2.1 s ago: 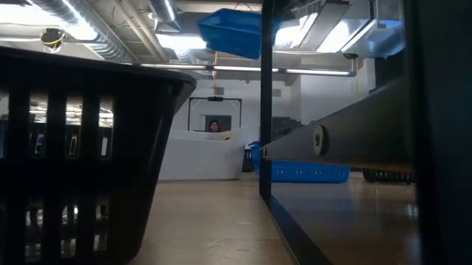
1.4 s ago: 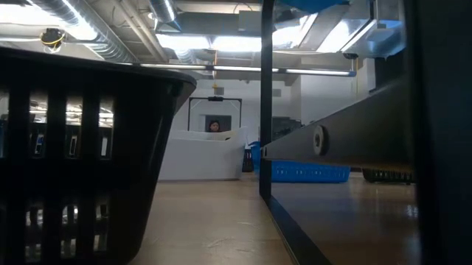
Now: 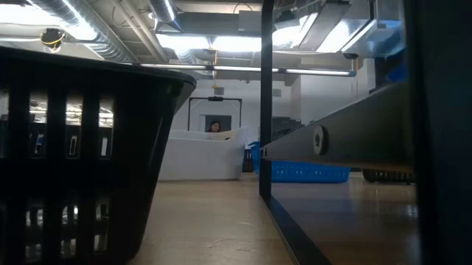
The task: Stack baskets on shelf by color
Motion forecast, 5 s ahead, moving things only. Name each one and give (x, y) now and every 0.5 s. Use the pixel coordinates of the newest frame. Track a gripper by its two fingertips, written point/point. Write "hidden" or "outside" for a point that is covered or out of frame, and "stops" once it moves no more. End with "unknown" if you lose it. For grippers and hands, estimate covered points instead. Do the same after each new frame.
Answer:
robot's right gripper: outside outside outside (412, 41)/(412, 42) (379, 52)/(379, 52) (371, 55)/(371, 55) (359, 31)/(359, 31) (392, 39)/(392, 39) (402, 84)/(401, 84) (395, 99)/(395, 99) (347, 29)/(347, 29)

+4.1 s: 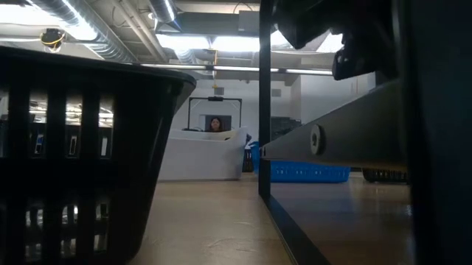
black slotted basket: (81, 153) (81, 153) (81, 153) (81, 153) (81, 153) (81, 153) (80, 155) (78, 162) (83, 163) (63, 159) (74, 64)
robot's left gripper: outside outside outside outside (103, 24)/(96, 9) (83, 68)/(75, 60) (73, 122)/(63, 123) (54, 159)/(46, 164) (71, 160)/(67, 165) (55, 165)/(55, 166) (68, 40)/(68, 39)
robot's right gripper: (409, 88)/(409, 88) (384, 94)/(384, 94) (343, 13)/(343, 13) outside outside outside outside outside outside outside outside

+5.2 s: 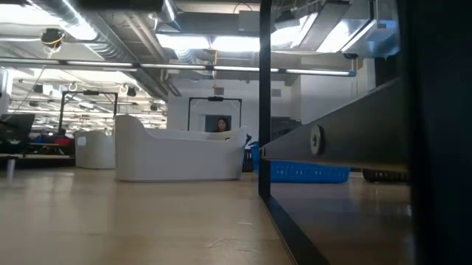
black slotted basket: (92, 2) (151, 8) (210, 13) (269, 19) (269, 20) (269, 21) (270, 22) (271, 23) (271, 18) (277, 24) (294, 15)
robot's left gripper: outside outside (256, 16)/(256, 16) (242, 17)/(242, 17) (238, 16)/(238, 16) (239, 16)/(239, 16) (241, 21)/(241, 21) (243, 21)/(244, 21) (247, 8)/(251, 5) outside outside
robot's right gripper: outside outside outside outside outside (283, 9)/(283, 10) (283, 11)/(283, 11) (284, 12)/(284, 12) (283, 11)/(283, 11) (290, 17)/(290, 17) (312, 15)/(312, 15)

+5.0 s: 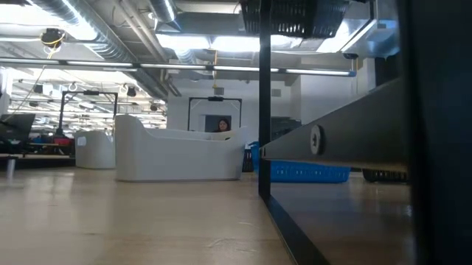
black slotted basket: (294, 15) (301, 1) (336, 16) (343, 44) (339, 70) stops
robot's left gripper: outside outside outside outside outside outside outside (124, 5)/outside (141, 54)/(145, 51) (162, 111)/(165, 111) (166, 125)/(169, 124)
robot's right gripper: (312, 15)/(312, 15) outside outside (458, 0)/(461, 0) (432, 37)/(447, 40) outside outside outside (327, 2)/(328, 5) outside/(330, 2) outside/(330, 2)

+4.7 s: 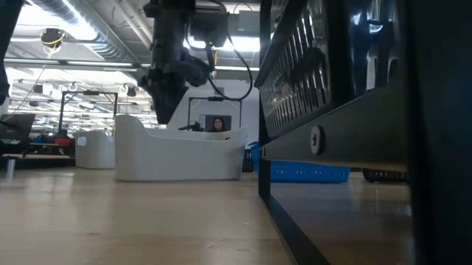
white plastic bin: (181, 152) (181, 152) (181, 152) (181, 152) (172, 148) (167, 135) (186, 116) (206, 97) (218, 85) (220, 83) (223, 81)
robot's left gripper: (164, 122)/(166, 122) (168, 125)/(170, 124) (172, 125)/(174, 124) (172, 139)/(175, 139) (166, 157)/(166, 157) (167, 116)/(167, 116) (198, 87)/(198, 87) (213, 76)/(213, 76) (217, 72)/(217, 72) (218, 69)/(218, 69) (220, 67)/(220, 67)
robot's right gripper: outside/(330, 2) outside/(330, 2) outside/(330, 2) outside/(330, 2) outside/(330, 2) (327, 2)/(328, 5) outside/(309, 1) (283, 22)/(285, 28) (251, 21)/(261, 26) (244, 38)/(257, 41) (258, 46)/(269, 47)

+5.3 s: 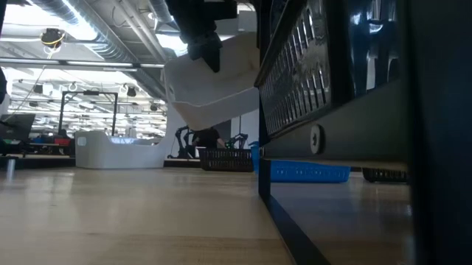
white plastic bin: (224, 81) (226, 79) (227, 77) (227, 75) (228, 53) (225, 58) (221, 78) (218, 90) (227, 95) (242, 107) (247, 101)
blue plastic basket: (300, 162) (300, 162) (300, 162) (300, 162) (300, 162) (300, 162) (300, 162) (300, 162) (313, 163) (342, 164) (351, 165)
black slotted basket: (395, 166) (395, 166) (395, 166) (395, 166) (395, 166) (395, 166) (395, 166) (395, 166) (397, 165) (406, 163) (410, 165)
robot's left gripper: (220, 67)/(220, 67) (221, 69)/(221, 69) (223, 66)/(223, 68) (218, 72)/(217, 74) (210, 44)/(210, 43) (203, 54)/(204, 52) (204, 75)/(206, 73) (193, 79)/(195, 78) (192, 62)/(194, 61) (189, 63)/(192, 62) (186, 59)/(188, 58)
robot's right gripper: (259, 47)/(270, 48) (264, 48)/(265, 48) (262, 47)/(262, 48) (266, 49)/(266, 49) (266, 46)/(266, 46) (256, 42)/(256, 42) (249, 52)/(249, 52) (247, 60)/(247, 60) (249, 62)/(249, 62) (251, 64)/(251, 64) (262, 66)/(262, 66)

